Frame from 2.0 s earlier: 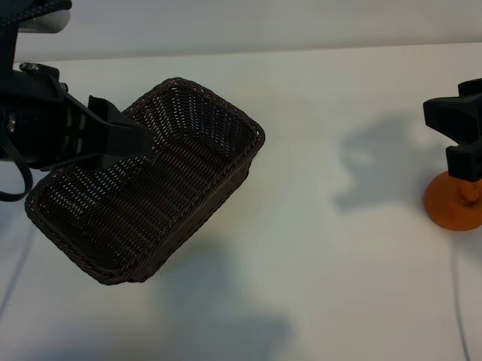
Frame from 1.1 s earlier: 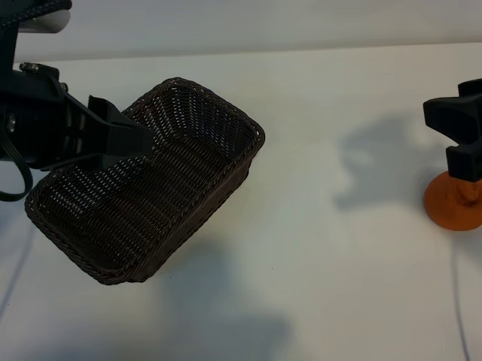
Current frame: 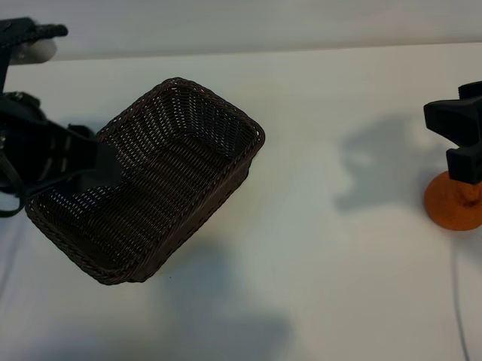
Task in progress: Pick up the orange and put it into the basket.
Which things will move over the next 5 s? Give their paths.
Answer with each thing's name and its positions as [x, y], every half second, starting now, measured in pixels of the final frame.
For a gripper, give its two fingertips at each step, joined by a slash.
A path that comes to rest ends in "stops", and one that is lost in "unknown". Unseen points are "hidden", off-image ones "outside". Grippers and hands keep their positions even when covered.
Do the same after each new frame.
dark brown wicker basket: [145, 181] [145, 181] [145, 181] [145, 181] [145, 181] [145, 181] [145, 181] [145, 181] [145, 181] [155, 178] [174, 178]
robot's left gripper: [78, 170]/[117, 173] outside/[3, 176] outside outside/[12, 214] [9, 231]/[46, 215] outside/[31, 203] [12, 234]/[43, 212] [26, 226]/[55, 205] [44, 235]/[72, 215] [71, 245]/[96, 228] [90, 235]/[99, 228]

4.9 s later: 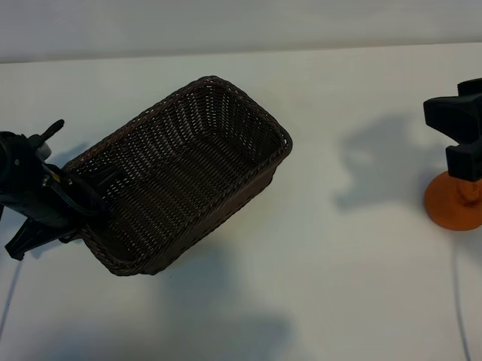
dark brown wicker basket: [174, 176] [172, 185] [178, 174] [161, 156] [164, 151] [174, 151] [187, 156] [201, 163] [215, 173] [226, 180] [227, 180]
robot's left gripper: [90, 234]/[99, 227] [71, 216]/[81, 211] [63, 180]/[74, 177] [59, 162]/[70, 159] [61, 150]/[71, 148] [85, 147]/[95, 145] [114, 156]/[122, 154] [122, 167]/[131, 165] [130, 167]/[138, 165] [147, 177]/[155, 175] [148, 179]/[156, 177]

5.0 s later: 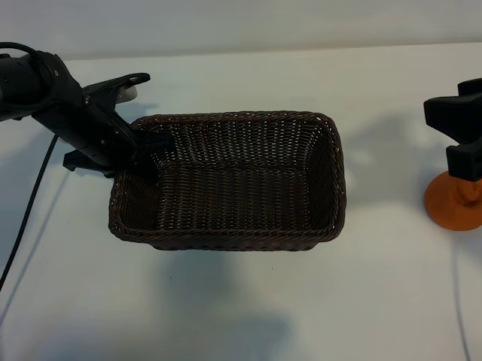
robot's left gripper: [148, 179]/[156, 177] [144, 173]/[167, 167] [136, 181]/[166, 174] [134, 190]/[165, 183] [116, 185]/[149, 179] [87, 162]/[122, 155] [70, 123]/[108, 116] [64, 137]/[101, 130] [99, 203]/[132, 196] [115, 192]/[146, 182] [115, 188]/[146, 179]
robot's right gripper: [432, 112]/[463, 96] [432, 112]/[463, 96] [432, 112]/[463, 96] [432, 112]/[463, 96] [432, 112]/[463, 96] [432, 112]/[462, 97] [432, 112]/[462, 97] [432, 113]/[462, 98] [432, 114]/[462, 99] [432, 114]/[462, 99] [439, 125]/[469, 109]

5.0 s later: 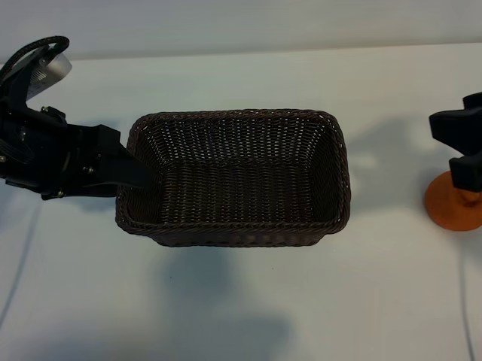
robot's left gripper: [115, 188]/[146, 179] [116, 186]/[146, 180] [115, 179]/[146, 173] [115, 176]/[146, 170] stops
robot's right gripper: [438, 125]/[468, 110] [449, 122]/[480, 107] [465, 112]/outside [468, 47]/outside outside outside outside outside outside outside [474, 163]/outside

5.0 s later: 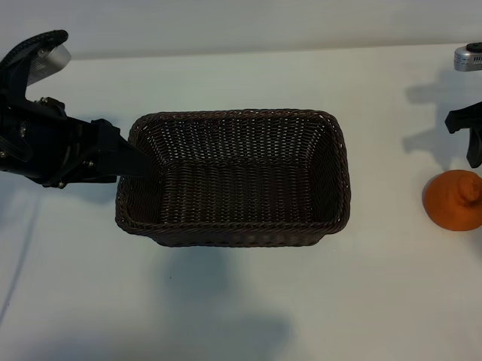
orange: [457, 200] [457, 200] [458, 199] [466, 181] [479, 144] [458, 134] [406, 154] [357, 168] [317, 160] [278, 151] [274, 158]
robot's right gripper: [474, 164]/outside [465, 176]/outside [453, 192]/[480, 191] [467, 185]/[473, 185] outside outside [415, 120]/[421, 119] [356, 146]/[361, 144] [336, 132]/[342, 131] [282, 133]/[287, 132] [266, 134]/[270, 131]

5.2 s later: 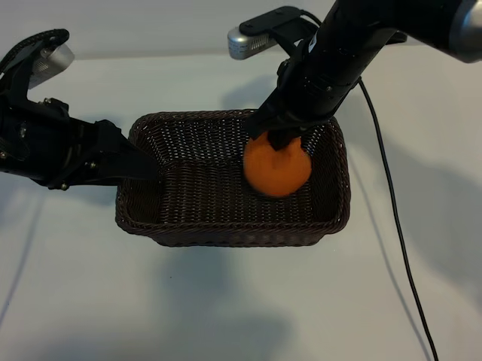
orange: [277, 163] [280, 176] [286, 186] [288, 198] stops
robot's right gripper: [273, 144]/[278, 141] [273, 160]/[278, 158] [275, 170]/[281, 167] [269, 182]/[294, 168] [276, 151]/[303, 134] [312, 115]/[342, 92] [364, 70]/[400, 46] [433, 131]/[469, 108] [429, 140]/[465, 119] [397, 163]/[431, 147] [385, 162]/[417, 148]

